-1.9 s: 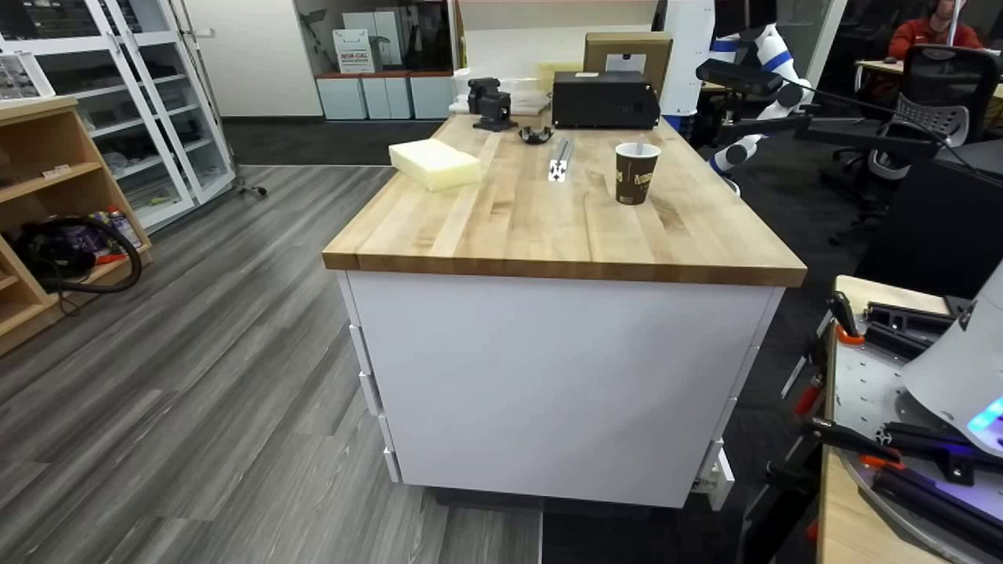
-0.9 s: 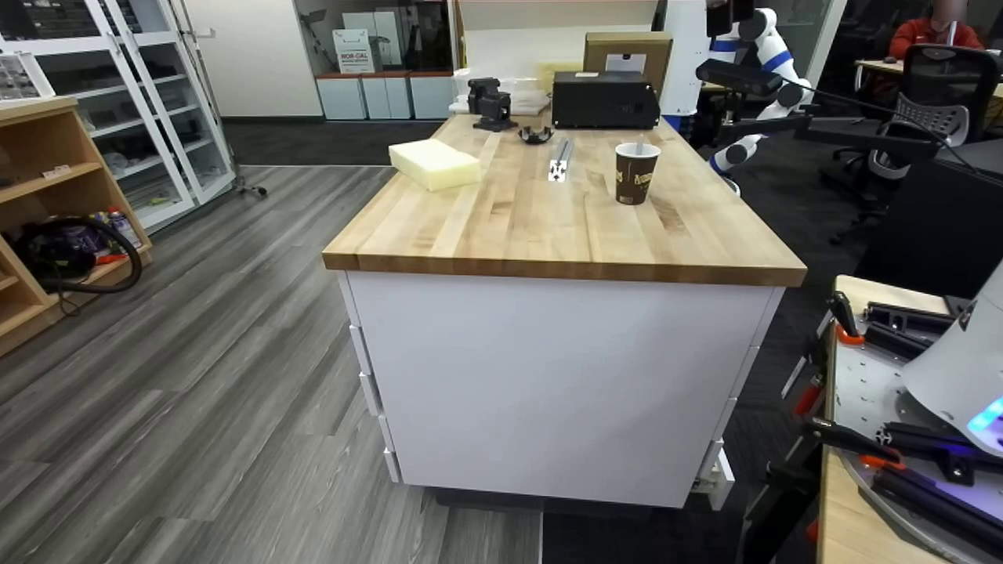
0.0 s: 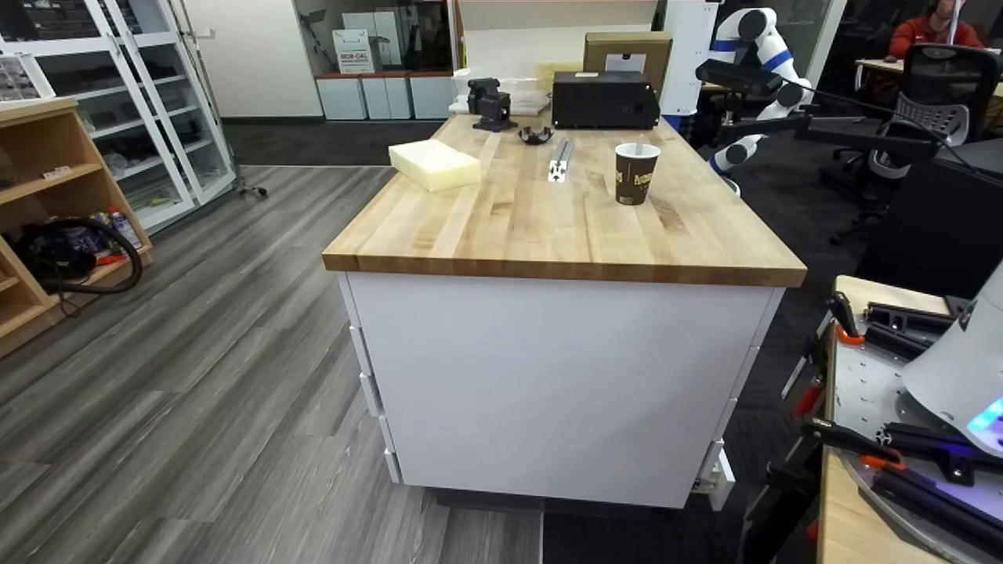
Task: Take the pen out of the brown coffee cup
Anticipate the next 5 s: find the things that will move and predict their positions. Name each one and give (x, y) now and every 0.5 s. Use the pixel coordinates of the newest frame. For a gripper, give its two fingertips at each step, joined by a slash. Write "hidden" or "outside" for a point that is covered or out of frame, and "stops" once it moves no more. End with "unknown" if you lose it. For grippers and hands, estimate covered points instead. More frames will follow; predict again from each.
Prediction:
gripper: (746, 4)/(715, 2) (746, 5)/(715, 1) (736, 10)/(708, 7) (688, 54)/(673, 55) (695, 62)/(690, 68) (694, 63)/(690, 69) (682, 84)/(679, 94) (662, 99)/(659, 112) (647, 106)/(645, 114) (643, 122)/(644, 126) (645, 128)/(648, 127)

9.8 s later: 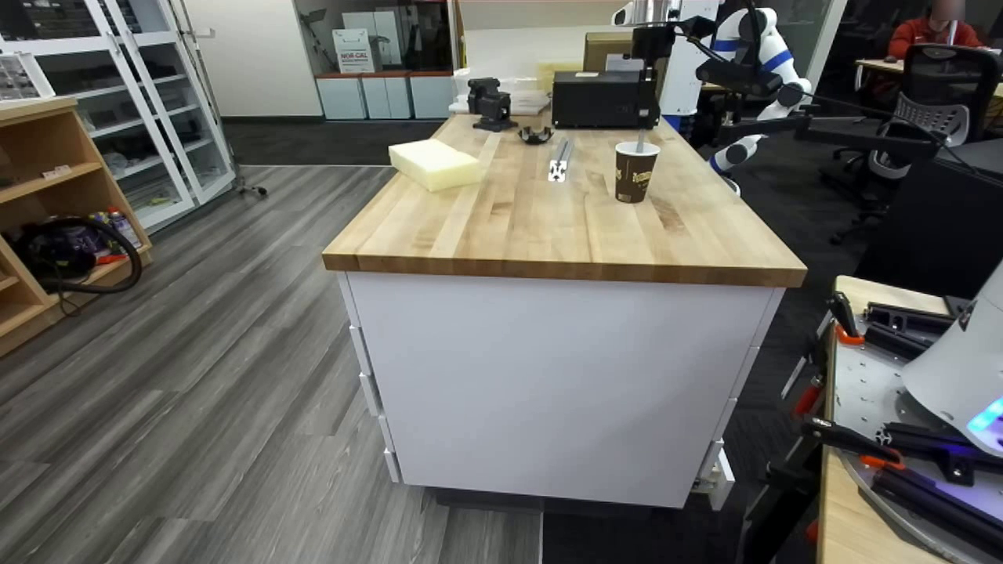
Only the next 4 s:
grey pen with black cap: (638, 154) (641, 142) (641, 130) (641, 118) (637, 104) (639, 101) (627, 134) (616, 167) (608, 191)
gripper: (642, 128)/(642, 128) (645, 116)/(645, 117) (642, 103)/(643, 104) (642, 90)/(642, 92) (641, 71)/(641, 75) (643, 65)/(644, 69) (627, 84)/(628, 87) (617, 101)/(619, 104) (616, 105)/(621, 113)

